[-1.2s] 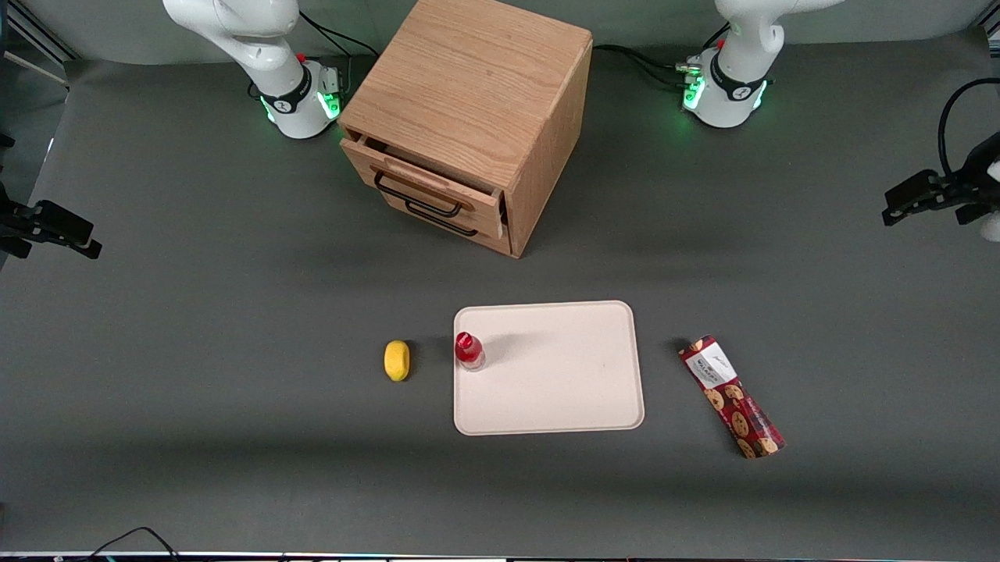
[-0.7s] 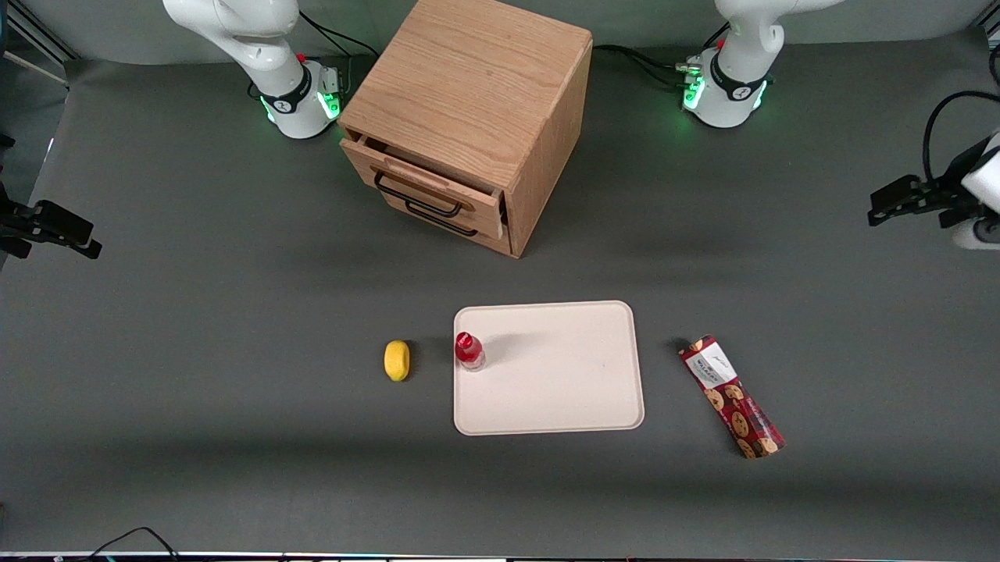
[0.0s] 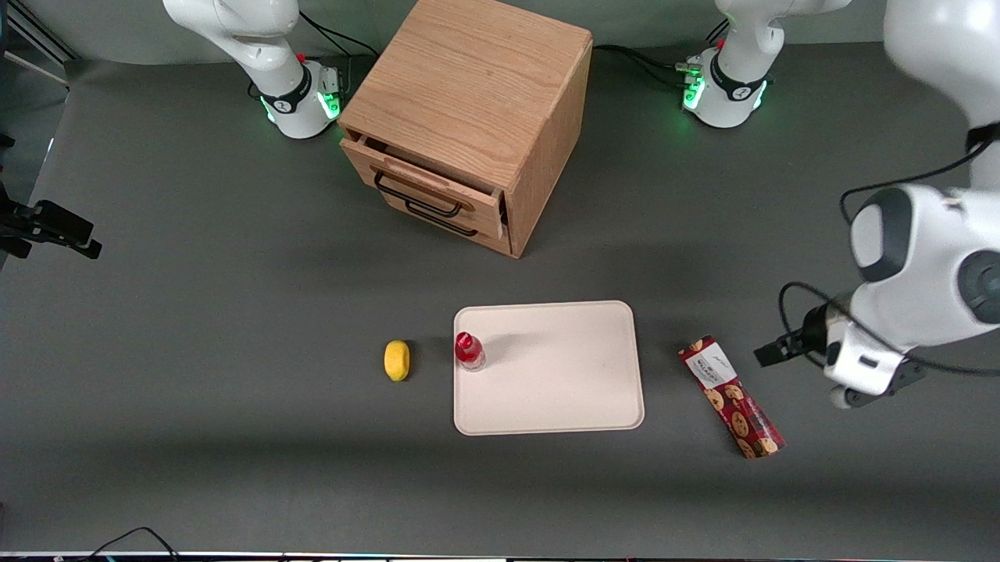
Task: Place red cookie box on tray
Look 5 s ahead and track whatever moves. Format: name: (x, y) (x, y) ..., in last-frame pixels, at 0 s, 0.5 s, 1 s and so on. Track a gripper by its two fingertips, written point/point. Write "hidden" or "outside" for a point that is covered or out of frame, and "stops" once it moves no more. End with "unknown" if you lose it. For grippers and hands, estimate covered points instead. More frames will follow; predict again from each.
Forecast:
red cookie box: (731, 397) (731, 397) (732, 398) (734, 400) (758, 386) (742, 371) (661, 362) (628, 363) (618, 361) stops
gripper: (758, 357)/(802, 337) (732, 392)/(769, 370) (714, 401)/(744, 380) (722, 393)/(727, 390) (751, 375)/(755, 373) (742, 362)/(747, 362) (658, 357)/(663, 358) (619, 358)/(623, 359) (612, 355)/(619, 355) (609, 370)/(649, 368) (715, 340)/(770, 336)

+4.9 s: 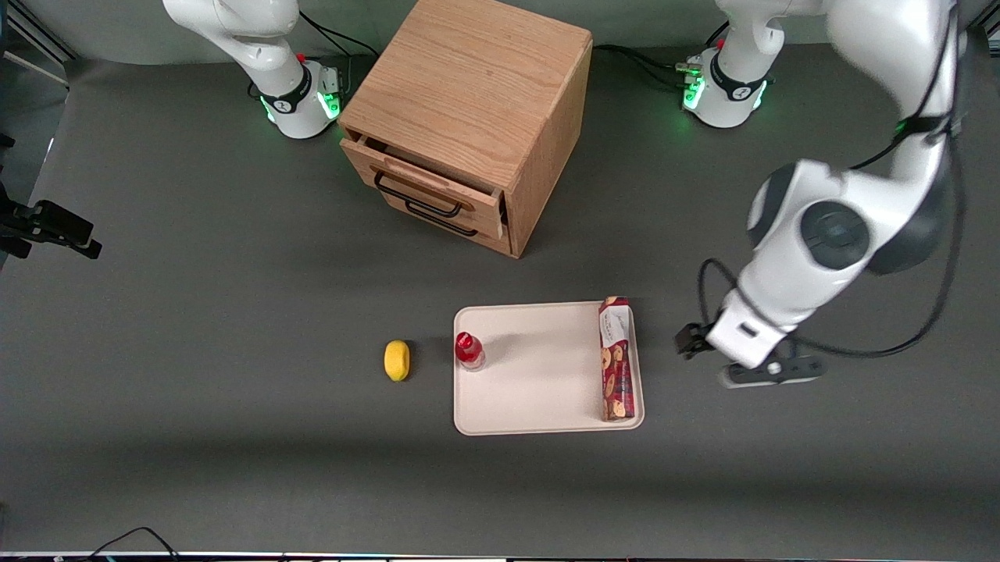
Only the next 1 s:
gripper: (691, 353)/(744, 348) (814, 261)/(881, 260) (848, 226)/(915, 225)

